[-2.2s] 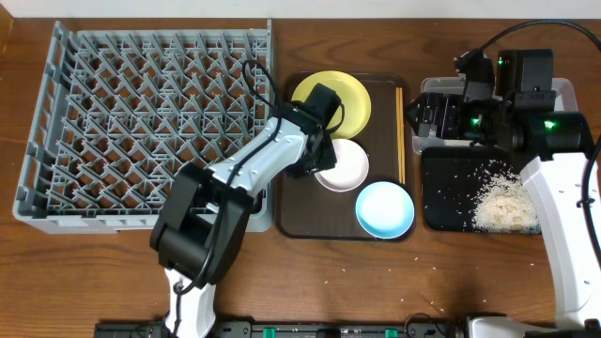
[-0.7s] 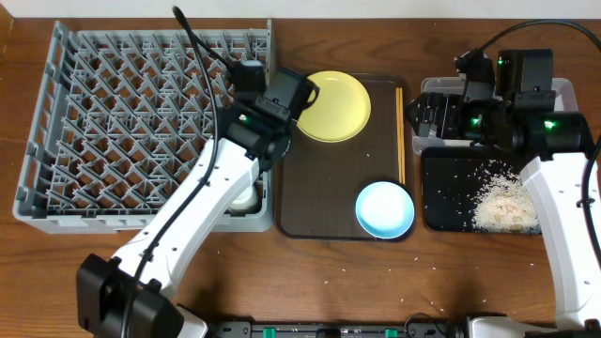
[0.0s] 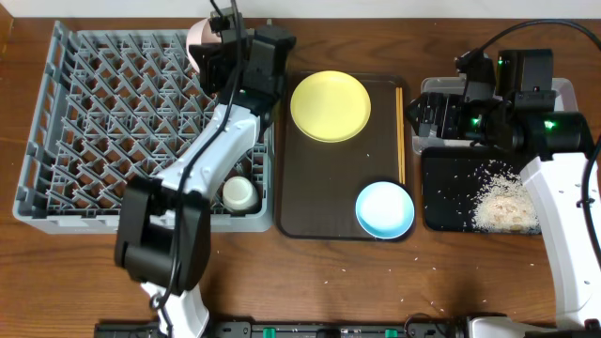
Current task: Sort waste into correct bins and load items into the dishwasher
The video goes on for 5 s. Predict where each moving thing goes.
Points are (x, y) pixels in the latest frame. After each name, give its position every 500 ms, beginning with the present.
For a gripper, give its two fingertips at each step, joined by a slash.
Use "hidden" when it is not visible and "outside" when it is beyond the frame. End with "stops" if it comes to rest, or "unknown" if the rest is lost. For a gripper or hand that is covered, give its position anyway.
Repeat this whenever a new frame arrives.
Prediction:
pale pink bowl: (208, 45) (217, 51) (217, 51) (217, 51) (218, 51) (221, 51) (220, 52) (220, 53) (223, 53) (233, 56) (240, 62)
left gripper: (191, 47)/(195, 53) (201, 47)/(206, 53) (201, 48)/(205, 54) (200, 49)/(205, 55) (201, 49)/(206, 54) (205, 45)/(210, 51) (206, 45)/(210, 51) (205, 47)/(210, 52) (206, 48)/(210, 54) (220, 52)/(224, 58) (231, 59)/(234, 65)

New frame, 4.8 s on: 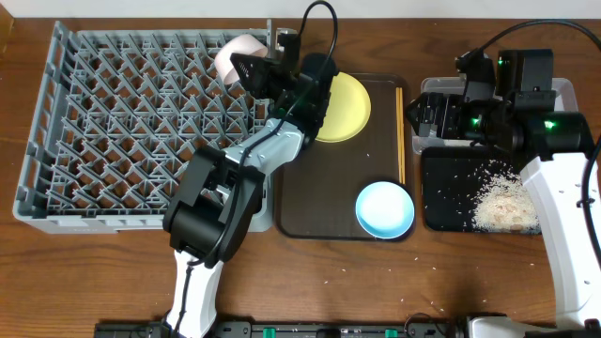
pale pink bowl: (240, 59) (241, 66) (243, 72) (246, 84) (248, 88) stops
light blue bowl: (385, 209) (385, 209) (385, 209) (385, 209) (385, 209) (384, 206) (382, 201) (381, 196) (366, 166) (301, 135) (204, 107)
left gripper: (231, 54)/(234, 61) (233, 63)/(236, 70) (239, 67)/(240, 74) (258, 83)/(252, 90) (309, 122)/(289, 117) (331, 146)/(312, 141) (345, 167)/(331, 165) (359, 188)/(349, 190) (347, 168)/(338, 170) (281, 138)/(278, 141) (185, 109)/(191, 114)

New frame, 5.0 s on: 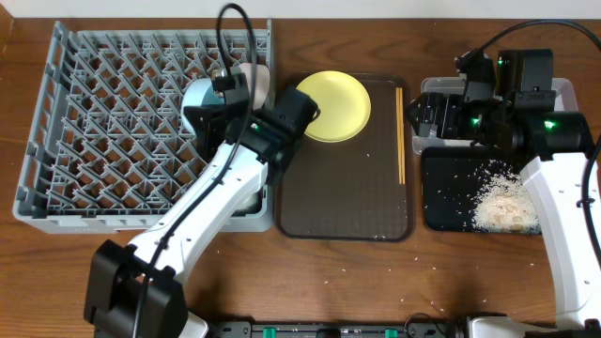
light blue bowl: (204, 107) (208, 109) (214, 120) (224, 129) (235, 137) (238, 146) stops
yellow plate: (331, 106) (331, 106) (331, 106) (331, 106) (331, 106) (331, 106) (331, 106) (331, 106) (332, 107) (338, 109) (347, 111)
left gripper: (185, 109)/(191, 114) (189, 110)/(194, 115) (197, 118)/(202, 123) (202, 127)/(208, 132) (210, 135)/(217, 140) (237, 139)/(250, 147) (301, 133)/(296, 133) (325, 127)/(304, 126) (318, 128)/(305, 131) (316, 126)/(309, 129) (320, 120)/(312, 124)

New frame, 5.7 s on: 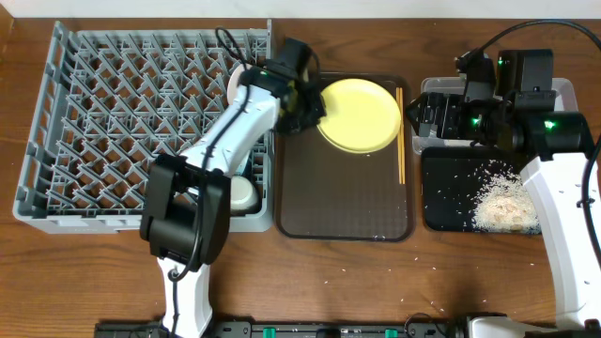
yellow plate: (359, 115) (332, 78) (228, 57) (174, 46) (170, 54) (173, 57) stops
left gripper: (325, 113)/(317, 115) (291, 84)/(284, 87) (204, 73)/(197, 76) (165, 74)/(158, 75) (164, 81)/(157, 81) (179, 81)/(171, 81) (191, 79)/(183, 79) (195, 77)/(188, 76) (200, 74)/(192, 73) (203, 73)/(195, 72) (205, 75)/(197, 74)

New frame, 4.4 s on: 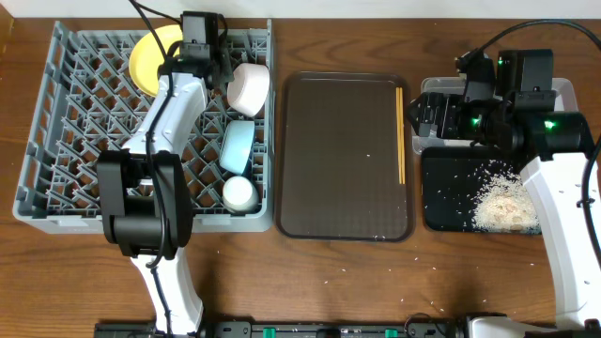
yellow plate: (166, 61) (164, 59) (193, 65) stops
wooden chopstick: (398, 135) (398, 135) (398, 135) (398, 135) (398, 135) (398, 135) (398, 135) (398, 135) (398, 135) (393, 134) (380, 129)
wooden chopstick: (402, 135) (402, 135) (402, 135) (402, 135) (402, 135) (402, 135) (402, 135) (402, 135) (402, 135) (396, 134) (383, 129)
left gripper: (203, 73)/(195, 72) (202, 74)/(194, 73) (217, 76)/(208, 75) (266, 94)/(254, 91) (316, 112)/(300, 107) (365, 130)/(347, 123) (397, 147)/(380, 140) (399, 154)/(384, 147) (403, 158)/(388, 152) (397, 157)/(387, 152) (381, 149)/(372, 145)

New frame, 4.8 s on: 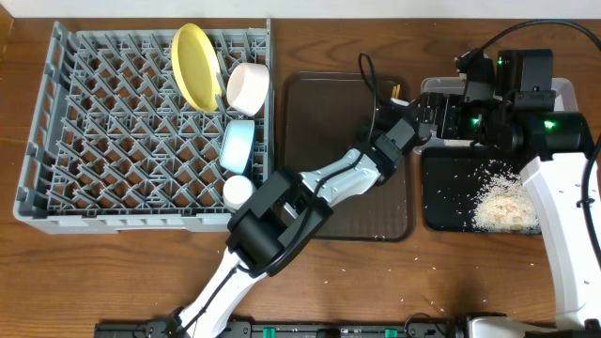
wooden chopstick: (386, 132) (370, 125) (363, 124) (366, 126) (366, 126) (366, 126) (366, 126) (366, 126) (366, 126) (366, 126) (363, 131)
wooden chopstick: (390, 131) (374, 125) (368, 123) (377, 126) (378, 127) (377, 126) (377, 126) (377, 126) (377, 126) (393, 130) (395, 141)
left gripper: (389, 153)/(380, 150) (370, 142)/(361, 138) (374, 145)/(353, 137) (363, 145)/(341, 143) (356, 124)/(335, 117) (362, 118)/(342, 110) (376, 144)/(359, 136) (372, 143)/(358, 136) (373, 143)/(359, 135) (376, 148)/(360, 140) (372, 150)/(356, 142)

